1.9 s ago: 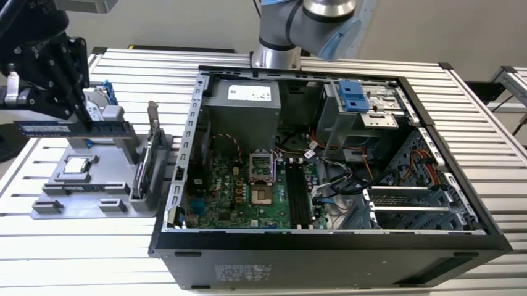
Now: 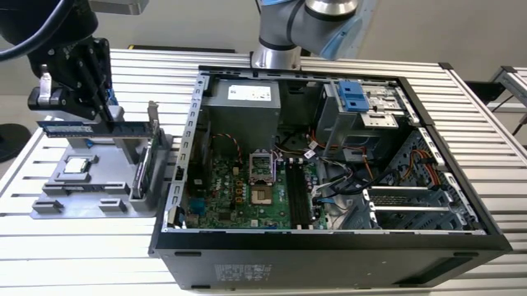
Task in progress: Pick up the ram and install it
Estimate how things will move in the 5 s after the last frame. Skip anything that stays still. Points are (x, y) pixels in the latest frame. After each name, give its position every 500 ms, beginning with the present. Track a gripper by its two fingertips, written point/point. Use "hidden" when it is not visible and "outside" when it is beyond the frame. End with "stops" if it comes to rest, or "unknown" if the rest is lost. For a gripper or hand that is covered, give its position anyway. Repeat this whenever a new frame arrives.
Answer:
RAM stick: (95, 129) (100, 129) (104, 129) (108, 129) (113, 129) (117, 129) (121, 129) (126, 130) (130, 130) (134, 130) (138, 130)
gripper: (103, 130)/(103, 130) (105, 130)/(105, 130) (110, 130)/(110, 130) (116, 131)/(116, 131) (120, 131)/(120, 131) (125, 131)/(125, 131) (130, 131)/(130, 131) (134, 131)/(134, 131) (138, 131)/(138, 131) (142, 131)/(142, 131) (146, 131)/(146, 131)

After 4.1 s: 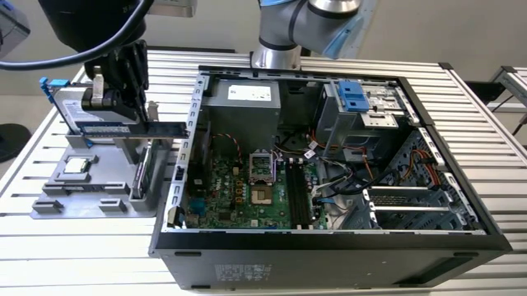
RAM stick: (131, 130) (135, 130) (139, 130) (142, 130) (146, 130) (150, 130) (154, 130) (158, 130) (162, 130) (167, 130) (171, 130)
gripper: (139, 131)/(139, 131) (143, 131)/(143, 131) (147, 131)/(147, 131) (151, 131)/(151, 131) (155, 131)/(155, 131) (159, 131)/(159, 131) (163, 131)/(163, 131) (167, 131)/(167, 131) (171, 131)/(171, 131) (175, 131)/(175, 131) (179, 131)/(179, 131)

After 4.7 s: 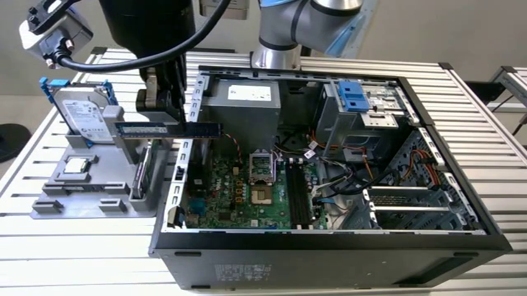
RAM stick: (169, 130) (173, 130) (177, 130) (182, 130) (186, 130) (191, 130) (196, 130) (200, 130) (205, 130) (210, 130) (214, 131)
gripper: (177, 131)/(177, 131) (181, 131)/(181, 131) (185, 131)/(185, 131) (190, 131)/(190, 131) (195, 132)/(195, 132) (199, 132)/(199, 132) (204, 132)/(204, 132) (208, 132)/(208, 132) (213, 132)/(213, 132) (217, 132)/(217, 132) (221, 132)/(221, 132)

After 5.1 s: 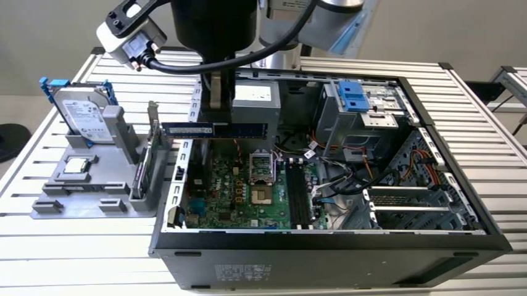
RAM stick: (215, 131) (219, 131) (222, 131) (225, 131) (228, 131) (231, 131) (234, 131) (237, 131) (241, 131) (245, 131) (248, 131)
gripper: (222, 132)/(222, 132) (226, 132)/(226, 132) (229, 132)/(229, 132) (233, 132)/(233, 132) (236, 132)/(236, 132) (239, 132)/(239, 132) (242, 132)/(242, 132) (246, 132)/(246, 132) (250, 132)/(250, 132) (253, 132)/(253, 132) (256, 132)/(256, 132)

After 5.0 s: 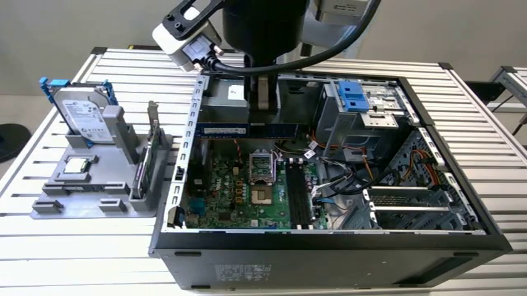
RAM stick: (248, 131) (251, 131) (254, 131) (257, 131) (259, 131) (261, 131) (265, 131) (269, 131) (272, 131) (275, 131) (278, 131)
gripper: (256, 132)/(256, 132) (259, 132)/(259, 132) (261, 132)/(261, 132) (264, 132)/(264, 132) (267, 132)/(267, 132) (271, 132)/(271, 132) (275, 133)/(275, 133) (277, 133)/(277, 133) (280, 133)/(280, 133) (283, 133)/(283, 133) (286, 133)/(286, 133)

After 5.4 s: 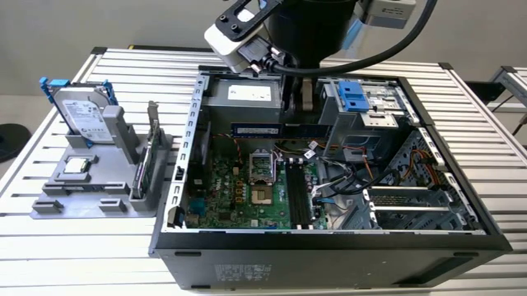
RAM stick: (280, 131) (282, 131) (285, 131) (287, 131) (290, 131) (293, 131) (296, 131) (299, 131) (303, 131) (307, 132) (310, 132)
gripper: (288, 133)/(288, 133) (290, 133)/(290, 133) (292, 133)/(292, 133) (294, 133)/(294, 133) (296, 133)/(296, 133) (299, 133)/(299, 133) (303, 133)/(303, 133) (306, 133)/(306, 133) (309, 133)/(309, 133) (313, 133)/(313, 133) (318, 133)/(318, 133)

